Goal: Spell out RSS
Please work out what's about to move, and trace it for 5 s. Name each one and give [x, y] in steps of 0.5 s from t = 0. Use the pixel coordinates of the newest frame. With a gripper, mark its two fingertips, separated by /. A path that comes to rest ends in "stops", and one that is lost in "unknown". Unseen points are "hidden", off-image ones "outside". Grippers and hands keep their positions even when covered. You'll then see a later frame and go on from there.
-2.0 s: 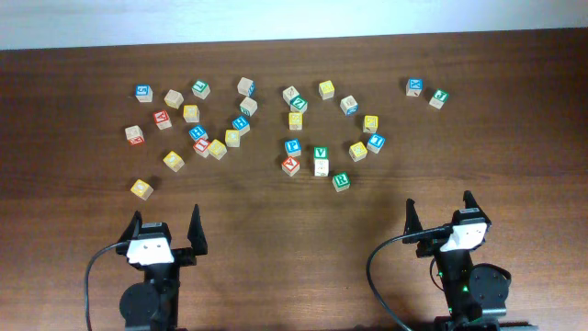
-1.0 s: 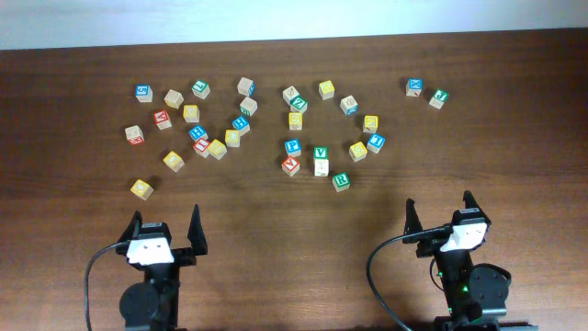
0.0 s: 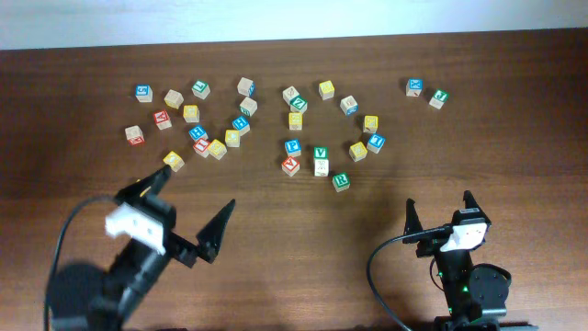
robot's left gripper: [173, 169]/[228, 200] [207, 216]/[247, 223] [190, 217]/[232, 209] [192, 186]/[227, 169] [220, 182]/[265, 179] [223, 182]/[266, 180] [226, 188]/[269, 185] [221, 152]/[263, 144] [316, 180]/[354, 170] [330, 184]/[351, 176] [332, 182]/[346, 178]

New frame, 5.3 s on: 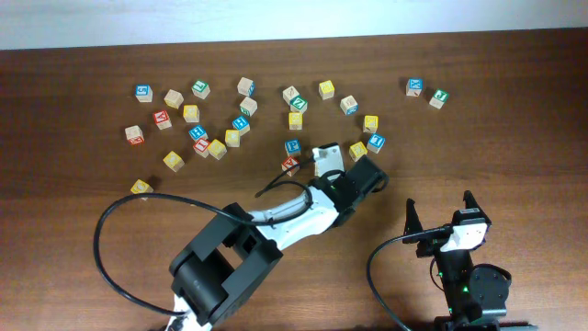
robot's left gripper: [332, 183]/[340, 180] [234, 189]/[246, 186] [233, 206]/[245, 205] [137, 134]/[185, 114] [140, 187]/[172, 157] [176, 157]/[220, 145] [247, 146]/[281, 142] [194, 124]/[230, 117] [207, 128]/[238, 147] [214, 132]/[239, 152] [209, 142]/[232, 158]

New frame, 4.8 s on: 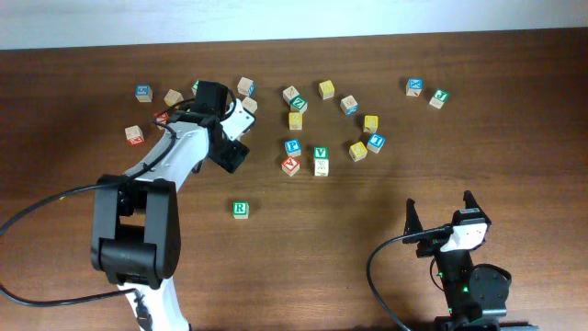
yellow S block: hidden hidden hidden hidden [276, 203] hidden [259, 208] stops
robot's left gripper: [213, 140]/[238, 159] [211, 148]/[232, 161] [216, 151]/[228, 154] [217, 153]/[225, 153] [266, 206]/[274, 205] [251, 209]/[267, 207] [215, 121]/[247, 111] [123, 170]/[157, 138] [161, 153]/[197, 131] [90, 167]/[119, 129] [87, 183]/[114, 143]
robot's right gripper: [410, 201]/[457, 195] [410, 201]/[457, 195] [410, 201]/[457, 195] [410, 201]/[457, 195] [410, 201]/[457, 195] [410, 201]/[457, 195] [410, 201]/[457, 195] [410, 201]/[457, 195] [410, 201]/[457, 195] [410, 201]/[457, 195] [431, 197]/[491, 172]

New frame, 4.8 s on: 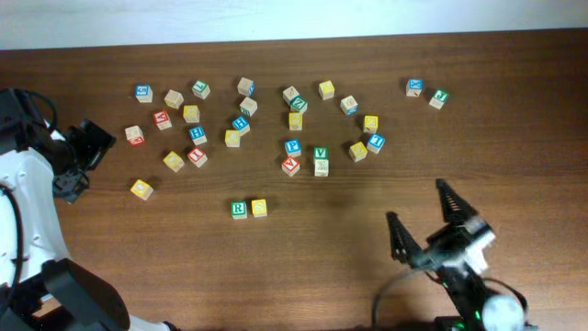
yellow S block: [295, 120] [295, 120] [295, 120] hidden hidden hidden [288, 236] [288, 236] hidden [306, 229] [295, 224]
robot's right gripper: [389, 213]/[430, 187] [417, 99]/[471, 89] [291, 114]/[326, 114] [281, 117]/[304, 119] [300, 119]/[307, 118] [301, 195]/[307, 188] [287, 195]/[299, 183] [287, 217]/[318, 214] [278, 238]/[301, 248] [296, 223]/[305, 225] [292, 212]/[297, 214]

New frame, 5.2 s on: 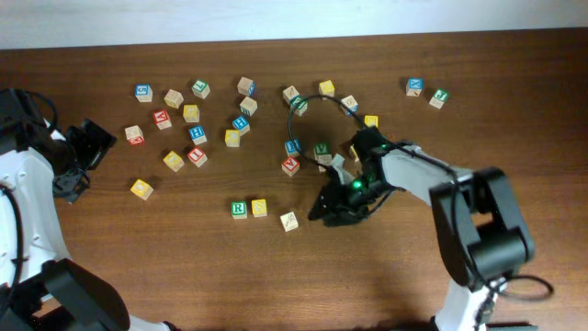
yellow S block: [289, 222] [289, 222] hidden hidden hidden [287, 212] [280, 211] stops
robot's right gripper: [310, 217]/[323, 222] [299, 221]/[335, 211] [279, 232]/[302, 221] [284, 221]/[293, 217] [293, 197]/[299, 197] [288, 206]/[296, 211] [317, 195]/[317, 195] [286, 212]/[286, 212] [283, 208]/[283, 208] [283, 210]/[283, 210] [321, 198]/[322, 198]

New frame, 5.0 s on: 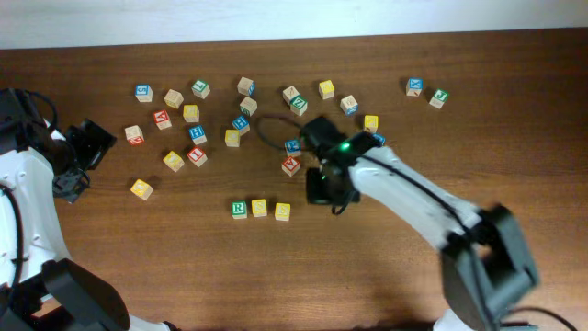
robot's left gripper: [87, 183]/[115, 143] [87, 182]/[114, 143] [87, 183]/[115, 143] [87, 183]/[115, 143] [87, 182]/[115, 143] [87, 183]/[115, 143] [87, 183]/[115, 143] [87, 183]/[115, 143] [87, 181]/[114, 141] [171, 187]/[187, 183] [217, 206]/[217, 206]
robot's right gripper: [321, 198]/[322, 198] [320, 216]/[320, 216] [289, 217]/[289, 217] [282, 208]/[282, 208] [256, 170]/[256, 170] [255, 192]/[255, 192] [256, 197]/[256, 197] [254, 195]/[254, 195] [431, 160]/[435, 162] [405, 187]/[408, 189] [326, 201]/[326, 201]

